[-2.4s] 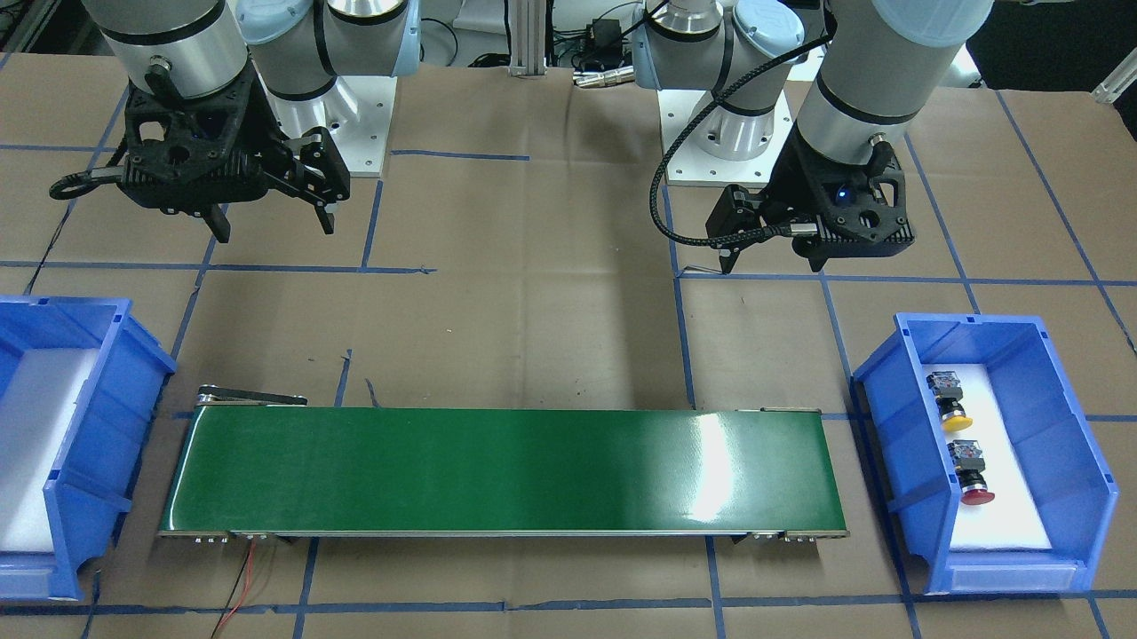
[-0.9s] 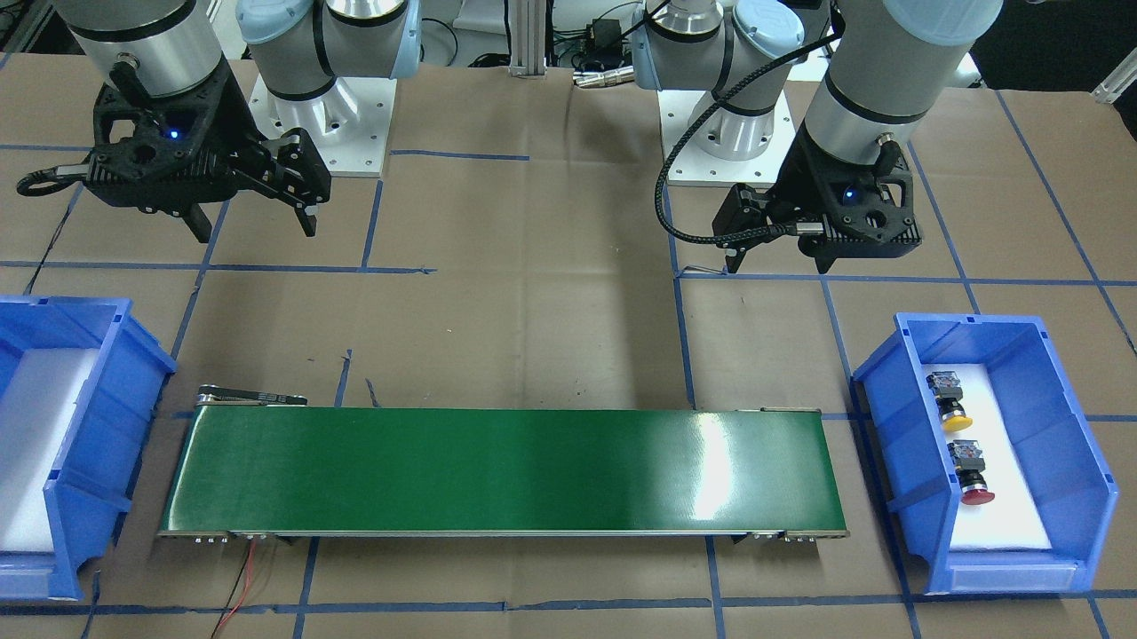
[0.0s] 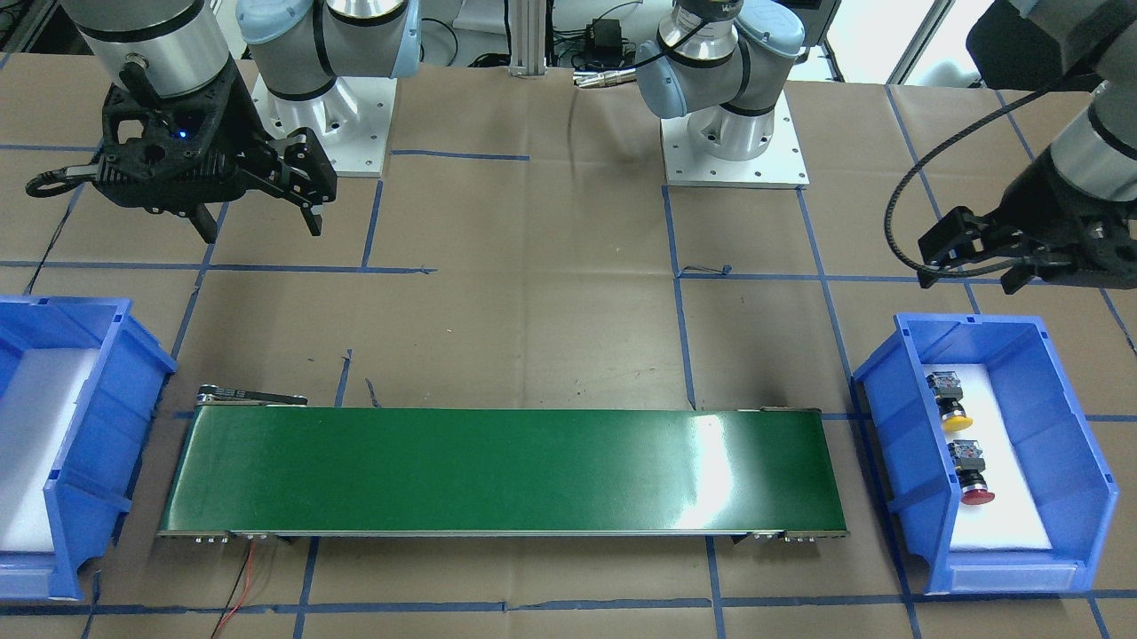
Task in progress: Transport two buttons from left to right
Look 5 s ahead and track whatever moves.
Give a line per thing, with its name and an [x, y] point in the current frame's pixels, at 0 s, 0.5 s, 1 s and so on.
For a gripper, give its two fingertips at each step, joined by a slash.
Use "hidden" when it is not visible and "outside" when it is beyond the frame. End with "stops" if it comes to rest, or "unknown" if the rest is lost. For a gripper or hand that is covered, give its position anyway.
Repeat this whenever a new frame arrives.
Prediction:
yellow push button: [950, 401] [950, 401] [950, 401] [950, 401] [950, 401] [950, 401] [953, 400] [961, 396] [983, 381] [1005, 367] [926, 369]
robot's left gripper: [1001, 289]/[924, 283] [1065, 303]/[992, 302] [1045, 345]/[978, 346] [1006, 374]/[944, 375] [991, 397]/[931, 398] [977, 407]/[919, 407] [964, 407]/[919, 407] [969, 407]/[943, 408] [1013, 374]/[983, 374] [1036, 360]/[1004, 359] [942, 382]/[908, 381]

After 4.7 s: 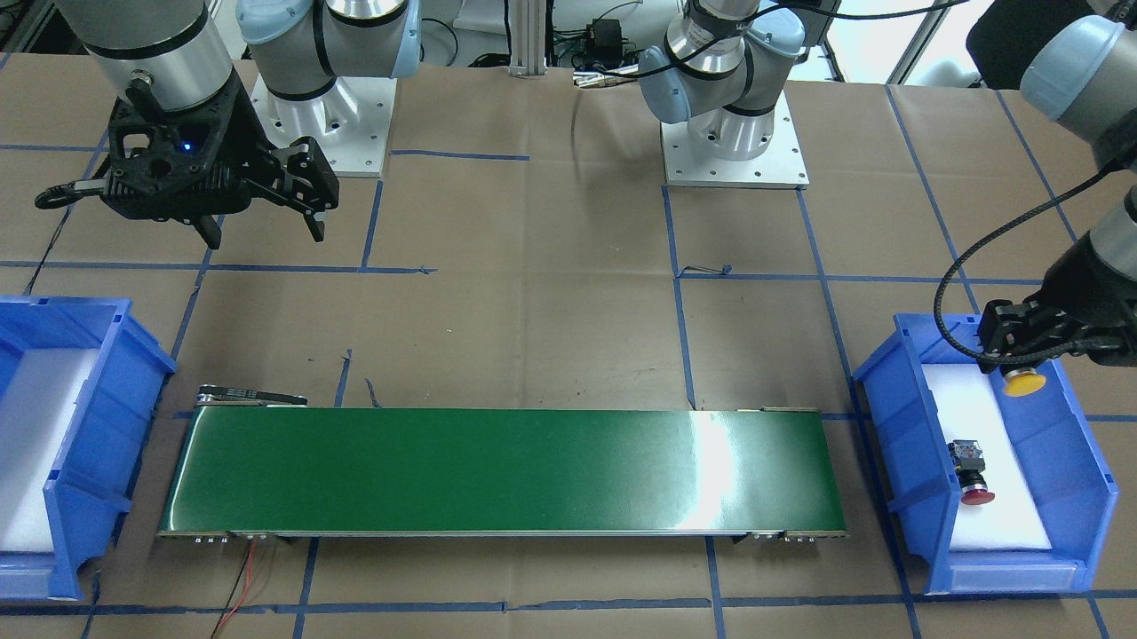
yellow push button: [1014, 360] [859, 375] [766, 410] [730, 462] [723, 464] [708, 464] [689, 463] [669, 462] [652, 461] [634, 461] [617, 461]
robot's left gripper: [1012, 370]/[979, 368] [863, 386]/[829, 386] [751, 414]/[719, 415] [739, 462]/[708, 463] [750, 468]/[706, 470] [783, 447]/[708, 450] [843, 392]/[756, 394] [940, 413]/[851, 413] [1079, 417]/[994, 412] [1101, 438]/[1024, 434] [1069, 472]/[998, 469]

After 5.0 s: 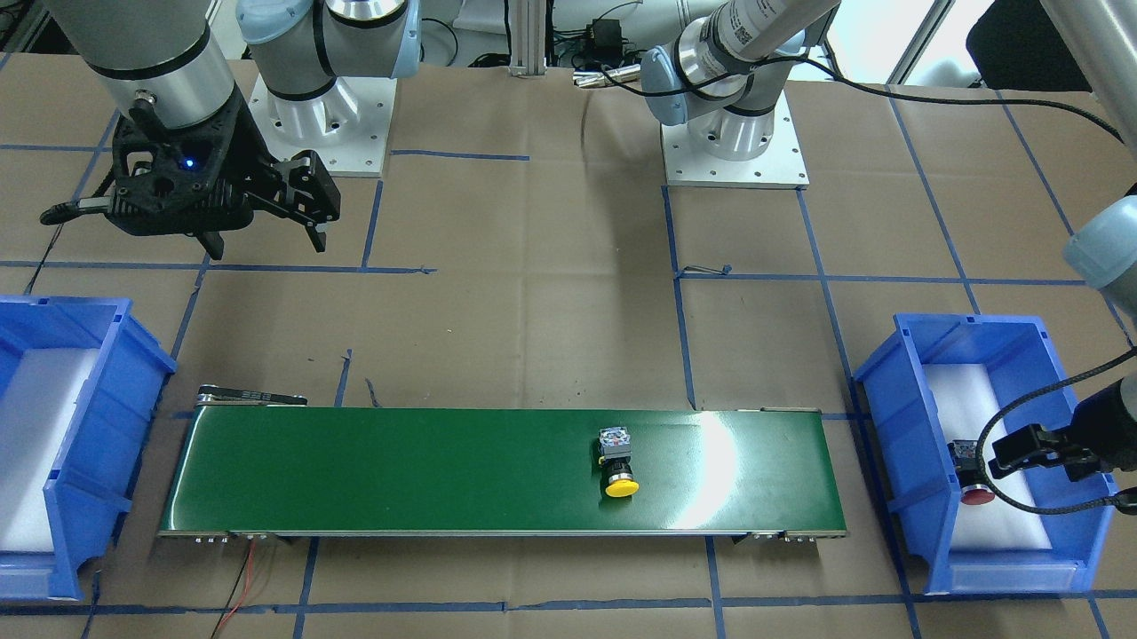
yellow push button: [616, 461] [600, 461] [584, 461] [568, 461] [550, 461] [534, 461] [516, 461] [496, 461] [477, 461] [459, 461] [440, 461]
red push button: [970, 472] [971, 472] [971, 472] [978, 468] [1000, 455] [1045, 427] [1038, 417] [940, 432] [830, 444] [803, 460] [785, 472]
robot's left gripper: [1067, 473]/[997, 470] [1015, 478]/[950, 476] [987, 480]/[933, 479] [979, 480]/[950, 480] [1003, 463]/[974, 463] [1055, 431]/[1023, 430] [1052, 425]/[1017, 425] [940, 437]/[903, 438] [836, 446]/[800, 446] [802, 464]/[770, 466] [794, 474]/[763, 476]
robot's right gripper: [319, 246]/[225, 252] [318, 249]/[225, 256] [320, 250]/[226, 256] [322, 249]/[229, 256] [324, 250]/[231, 257] [324, 250]/[231, 258] [324, 251]/[232, 258] [323, 250]/[230, 257] [327, 268]/[236, 275] [327, 278]/[236, 286] [327, 330]/[235, 338]

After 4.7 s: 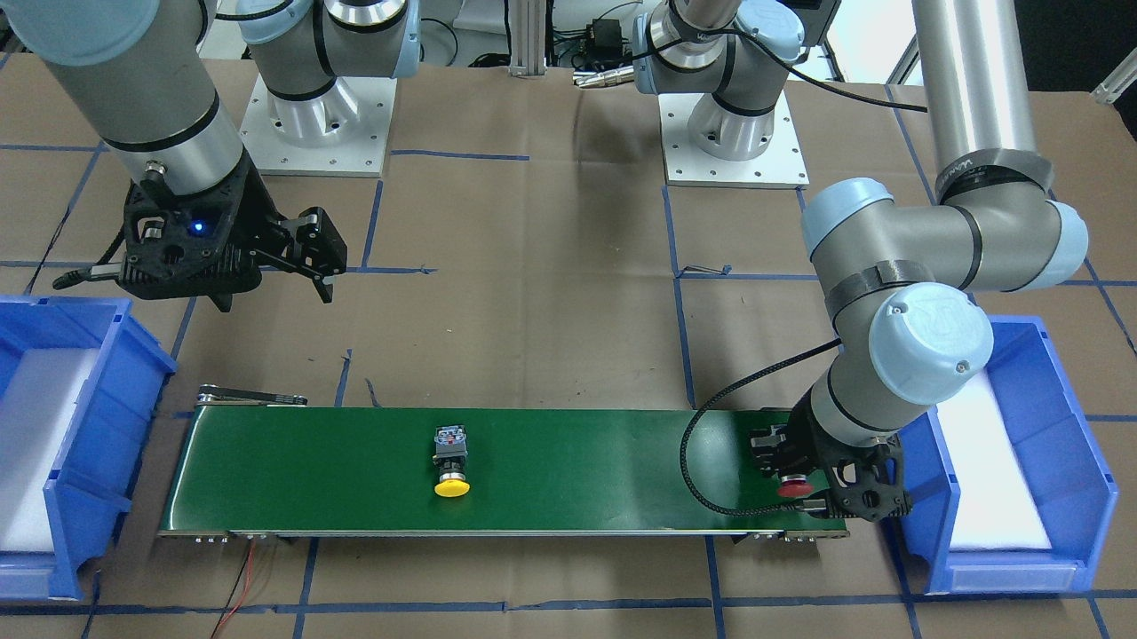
yellow push button: [451, 461] [431, 461] [411, 461] [392, 461] [374, 461] [350, 464] [325, 466] [273, 461] [126, 429] [5, 400] [28, 396]
red push button: [791, 467] [781, 476] [767, 481] [750, 482] [732, 483] [714, 483] [695, 483] [676, 483] [658, 483] [640, 483] [620, 483]
robot's left gripper: [798, 468]/[766, 470] [790, 479]/[760, 481] [781, 485]/[750, 488] [815, 486]/[745, 493] [838, 449]/[758, 456] [844, 347]/[759, 351] [815, 294]/[730, 294] [818, 274]/[733, 274] stops
robot's right gripper: [326, 298]/[233, 306] [333, 360]/[243, 368] [345, 416]/[260, 426] [378, 417]/[298, 431] [369, 433]/[292, 443] [372, 441]/[298, 451] [362, 451]/[292, 458] [308, 464]/[271, 467] [158, 431]/[118, 429] [23, 395]/outside [36, 394]/outside

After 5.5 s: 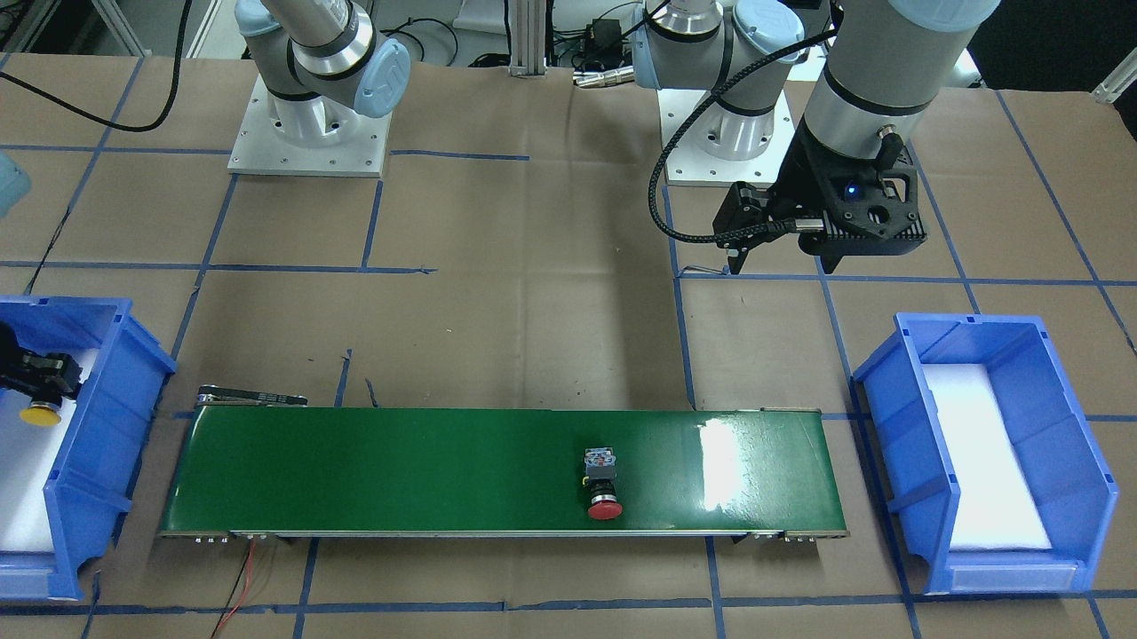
red push button: [602, 483] [583, 483] [563, 483] [544, 483] [523, 483] [502, 483] [480, 483] [461, 483] [442, 483] [420, 483] [401, 483]
robot's right gripper: [70, 392]/[37, 390] [85, 391]/[53, 388] [97, 390]/[33, 385] [65, 380]/outside [43, 347]/outside [167, 336]/[73, 329] [280, 338]/[183, 340] [309, 334]/[216, 340] [314, 347]/[225, 353] [315, 363]/[227, 368] [321, 411]/[236, 417]

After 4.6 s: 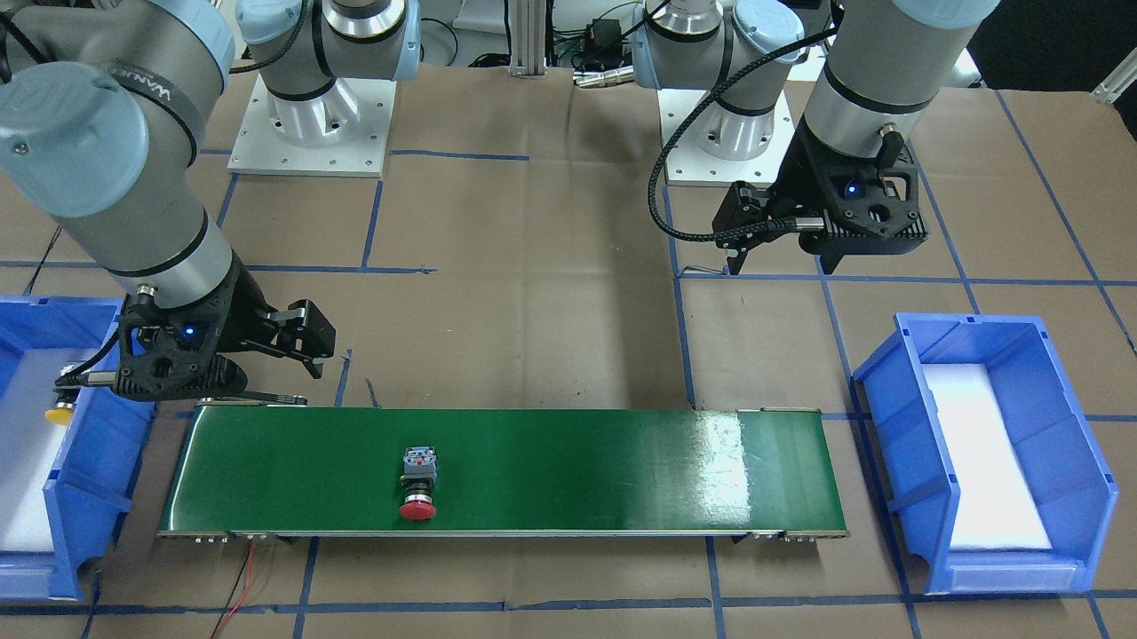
red push button: [418, 483] [398, 483] [380, 483] [361, 484] [343, 484] [324, 486] [313, 486] hidden hidden hidden [14, 456]
robot's left gripper: [819, 269]/[735, 269] [819, 269]/[735, 269] [819, 269]/[735, 269] [819, 269]/[735, 270] [825, 271]/[741, 272] [842, 275]/[759, 275] [836, 273]/[754, 275] stops
robot's right gripper: [315, 369]/[228, 375] [322, 415]/[237, 421] [332, 429]/[250, 435] [350, 447]/[272, 450] [358, 464]/[284, 464] [357, 481]/[294, 480] [300, 488]/[267, 487] [144, 447]/[103, 443] outside outside [33, 457]/outside

